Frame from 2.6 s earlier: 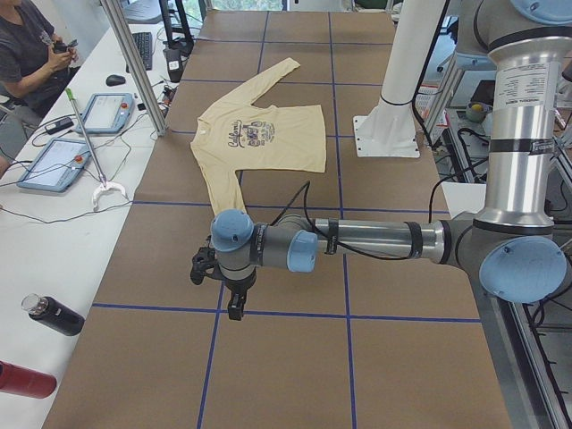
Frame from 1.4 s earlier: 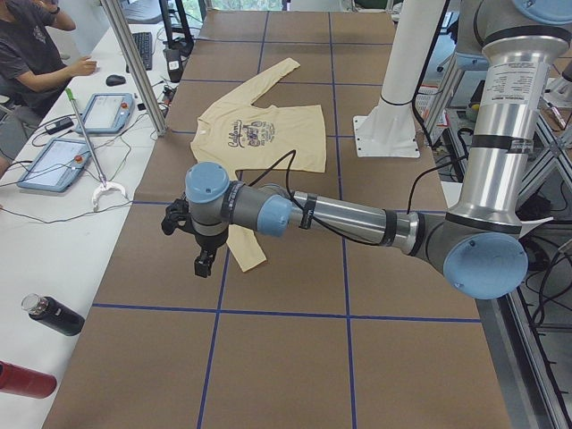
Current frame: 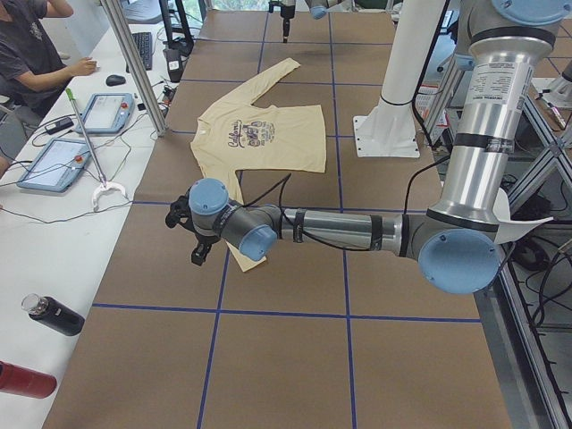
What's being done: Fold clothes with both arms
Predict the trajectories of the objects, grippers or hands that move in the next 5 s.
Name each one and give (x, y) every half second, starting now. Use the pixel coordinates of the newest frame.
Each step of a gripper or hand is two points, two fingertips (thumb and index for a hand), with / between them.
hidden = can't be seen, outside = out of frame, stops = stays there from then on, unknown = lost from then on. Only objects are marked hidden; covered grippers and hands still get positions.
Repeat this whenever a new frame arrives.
hand on the left: (90, 58)/(97, 63) (90, 58)/(97, 63) (90, 58)/(97, 63) (88, 57)/(94, 63) (72, 53)/(80, 59) (63, 52)/(72, 58) (64, 55)/(74, 64) (67, 57)/(78, 67) (81, 51)/(90, 59) (95, 45)/(103, 51) (107, 43)/(113, 47)
hand on the right: outside outside outside (38, 10)/(33, 7) (51, 33)/(54, 35) (60, 48)/(67, 52) (64, 51)/(71, 56) (69, 52)/(76, 57) (81, 38)/(87, 41) (93, 25)/(99, 25) (113, 14)/(119, 14)
robot's right gripper: (286, 44)/(286, 38) (290, 60)/(290, 52) (292, 65)/(292, 57) (293, 66)/(293, 58) (293, 65)/(293, 62) (292, 63)/(292, 63) (278, 57)/(278, 57) (258, 54)/(258, 54) (242, 59)/(242, 59) (232, 73)/(232, 73) (228, 92)/(228, 92)

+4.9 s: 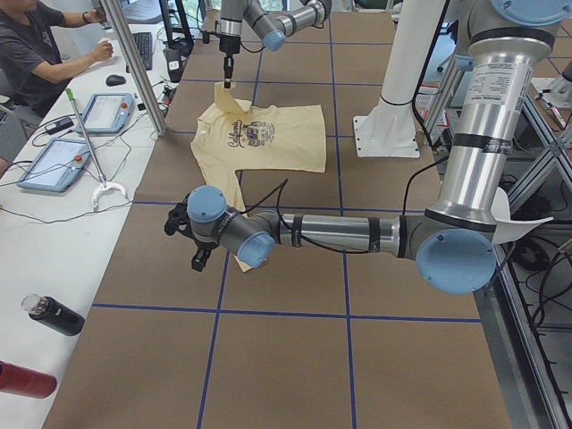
hand on the left: (105, 41)/(112, 46) (110, 46)/(117, 51) (112, 48)/(119, 54) (113, 48)/(120, 54) (115, 48)/(122, 54) stops
hand on the right: (101, 15)/(107, 14) (143, 13)/(150, 12) (164, 14)/(171, 13) (155, 21)/(162, 20) (130, 31)/(137, 32) (116, 39)/(122, 41) (117, 44)/(122, 47) (117, 49)/(122, 53) stops
robot's left gripper: (203, 264)/(216, 238) (202, 264)/(216, 238) (202, 264)/(215, 238) (198, 264)/(211, 238) (195, 261)/(209, 235) (191, 250)/(202, 224) (211, 248)/(216, 225) (240, 263)/(241, 240) (248, 272)/(248, 250) (251, 274)/(252, 254) (251, 274)/(252, 258)
robot's right gripper: (228, 88)/(228, 88) (230, 104)/(230, 103) (232, 124)/(232, 124) (224, 129)/(224, 125) (224, 131)/(226, 122) (224, 122)/(227, 113) (233, 99)/(237, 88) (253, 70)/(254, 60) (262, 61)/(262, 51) stops

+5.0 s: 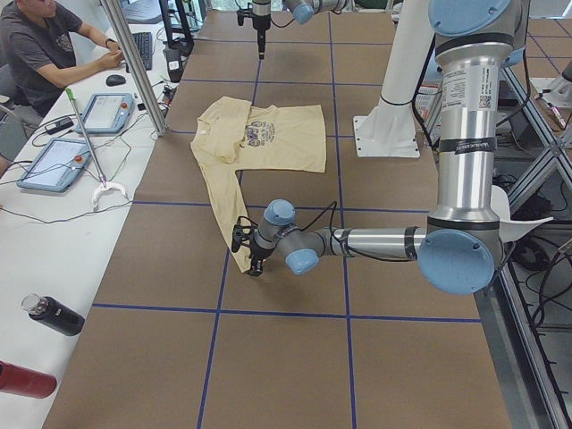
yellow long-sleeve shirt: (250, 149) (250, 149) (250, 148) (251, 145) (252, 141) (253, 138) stops
robot's left gripper: (251, 274)/(252, 258) (250, 266)/(251, 261) (252, 251)/(252, 251) (247, 217)/(247, 216) (223, 153)/(223, 153) (228, 94)/(228, 93) (236, 73)/(236, 73) (233, 83)/(233, 83) (235, 95)/(235, 95) (250, 96)/(250, 88) (247, 100)/(248, 80)
robot's right gripper: (262, 59)/(262, 49) (262, 59)/(262, 49) (262, 57)/(262, 47) (267, 52)/(267, 41) (273, 44)/(272, 32) stops

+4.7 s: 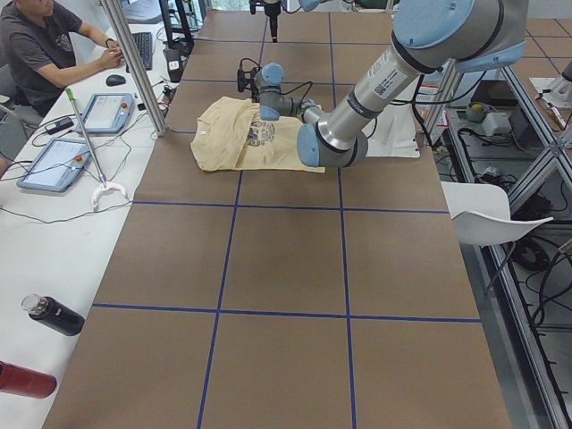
robot's left gripper: (252, 97)/(251, 83) (244, 102)/(245, 82) (249, 122)/(250, 101) (266, 144)/(266, 123) (283, 162)/(283, 142) (286, 162)/(286, 141) (287, 156)/(288, 135) stops
robot's right gripper: (276, 42)/(276, 31) (275, 44)/(275, 33) (274, 56)/(275, 48) (284, 70)/(286, 64) (301, 91)/(303, 84) (311, 105)/(312, 96) (315, 109)/(316, 99) (320, 112)/(320, 102) (322, 112)/(322, 106) (323, 110)/(323, 107) (321, 107)/(321, 106)

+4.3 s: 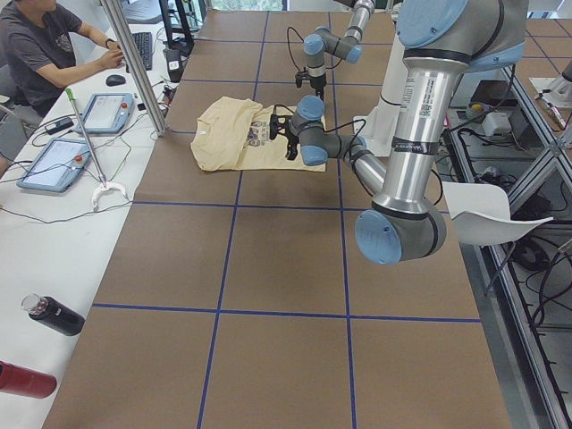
robot's left gripper: (287, 156)/(288, 135) (287, 156)/(288, 135) (288, 156)/(288, 136) (301, 163)/(300, 143) (318, 169)/(315, 152) (320, 170)/(317, 154) (321, 171)/(318, 157) (322, 172)/(320, 159) (322, 172)/(320, 160) (322, 170)/(321, 163) (321, 163)/(321, 163)
robot's right gripper: (322, 111)/(323, 106) (322, 107)/(322, 107) (320, 105)/(320, 105) (320, 102)/(320, 102) (319, 101)/(319, 101) stops

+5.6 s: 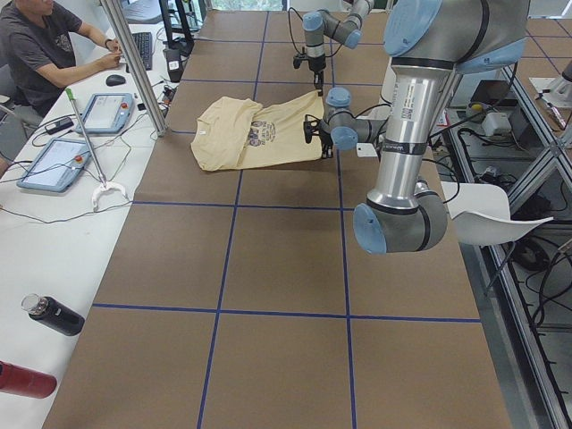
yellow long-sleeve shirt: (257, 132) (273, 132) (281, 132) (273, 132) (265, 132) (258, 131) stops
robot's left gripper: (323, 158)/(323, 158) (339, 158)/(339, 157) (353, 155)/(353, 155) (331, 141)/(331, 140) (292, 132)/(292, 132) (261, 127)/(261, 127) (244, 137)/(244, 136) (231, 147)/(231, 146) (222, 158)/(222, 157) stops
robot's right gripper: (321, 96)/(321, 96) (340, 98)/(340, 98) (353, 95)/(353, 95) (330, 89)/(330, 89) (296, 80)/(296, 80) (268, 71)/(268, 71) (247, 79)/(247, 79) (240, 88)/(240, 88) (241, 96)/(241, 96) stops

